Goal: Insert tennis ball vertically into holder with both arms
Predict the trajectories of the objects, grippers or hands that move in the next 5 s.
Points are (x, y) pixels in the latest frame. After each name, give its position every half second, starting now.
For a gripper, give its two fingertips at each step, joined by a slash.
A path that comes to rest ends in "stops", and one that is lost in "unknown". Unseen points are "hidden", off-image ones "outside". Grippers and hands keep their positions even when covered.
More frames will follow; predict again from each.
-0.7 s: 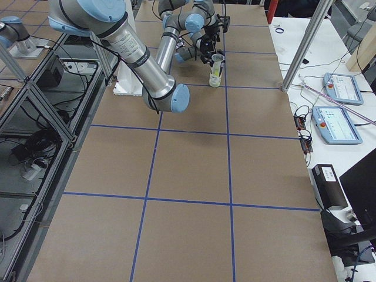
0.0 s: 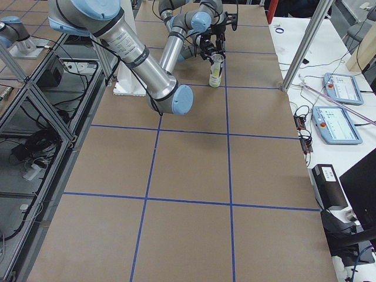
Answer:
robot's left gripper: (224, 58)/(213, 63) (226, 53)/(214, 58) (232, 46)/(221, 51) (240, 36)/(230, 41) (249, 18)/(239, 24) (247, 1)/(238, 5) outside outside outside outside outside
robot's right gripper: (223, 42)/(222, 54) (234, 50)/(234, 62) (246, 79)/(250, 92) (244, 118)/(251, 133) (229, 154)/(237, 171) (222, 172)/(229, 191) stops

